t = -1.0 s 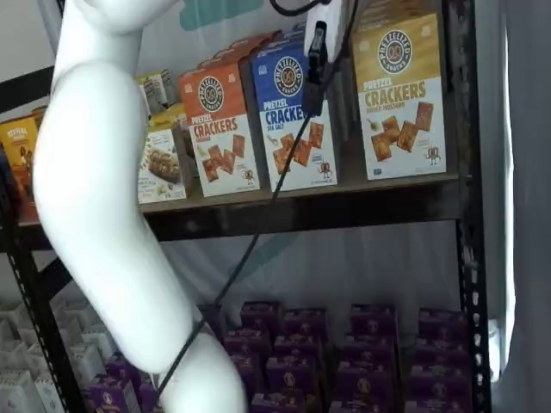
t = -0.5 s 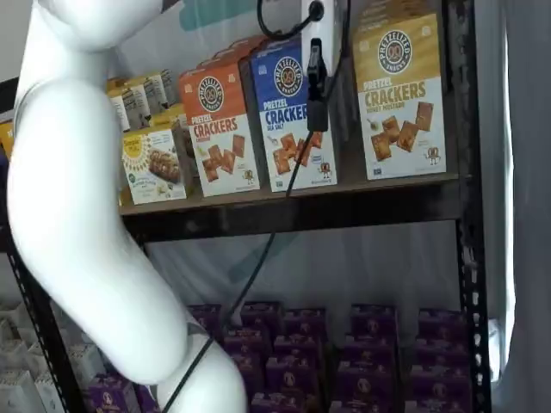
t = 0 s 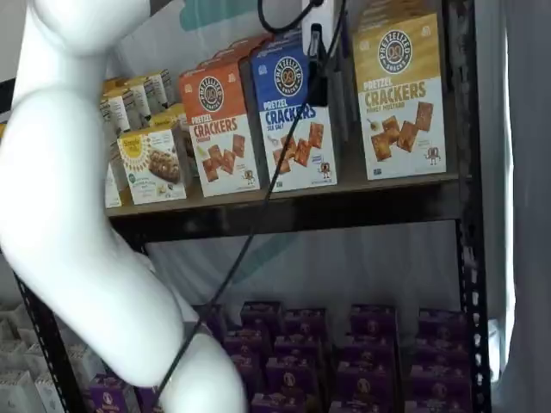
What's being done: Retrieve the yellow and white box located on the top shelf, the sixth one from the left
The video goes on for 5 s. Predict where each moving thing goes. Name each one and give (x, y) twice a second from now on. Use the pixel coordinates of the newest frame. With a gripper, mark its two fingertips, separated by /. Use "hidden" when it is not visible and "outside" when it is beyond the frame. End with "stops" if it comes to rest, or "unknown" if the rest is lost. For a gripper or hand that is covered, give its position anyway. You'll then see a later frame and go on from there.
black two-finger gripper: (318, 105)/(322, 105) (319, 69)/(324, 80) (337, 54)/(341, 69) (350, 57)/(354, 71) (360, 58)/(363, 72) (365, 59)/(369, 73) (371, 63)/(373, 74) (372, 66)/(375, 74) (372, 69)/(375, 73) stops

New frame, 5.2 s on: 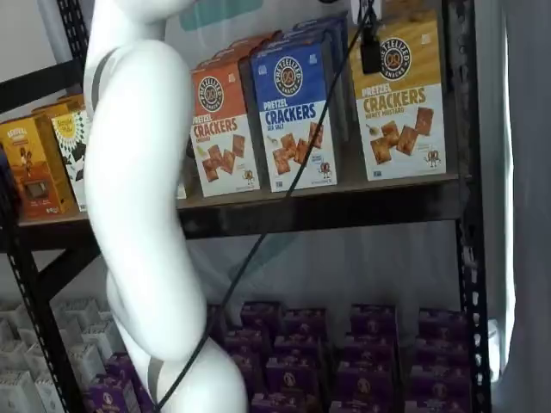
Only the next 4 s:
yellow and white pretzel cracker box: (400, 102) (401, 102) (398, 102) (390, 99) (381, 102) (361, 134) (341, 165) (323, 191) (301, 215)
black two-finger gripper: (371, 72)/(375, 73) (372, 72)/(375, 73) (370, 69)/(374, 71) (363, 65)/(367, 67) (353, 67)/(357, 69) (332, 100)/(337, 100) (312, 132)/(317, 131) (292, 160)/(299, 157) (270, 181)/(278, 176)

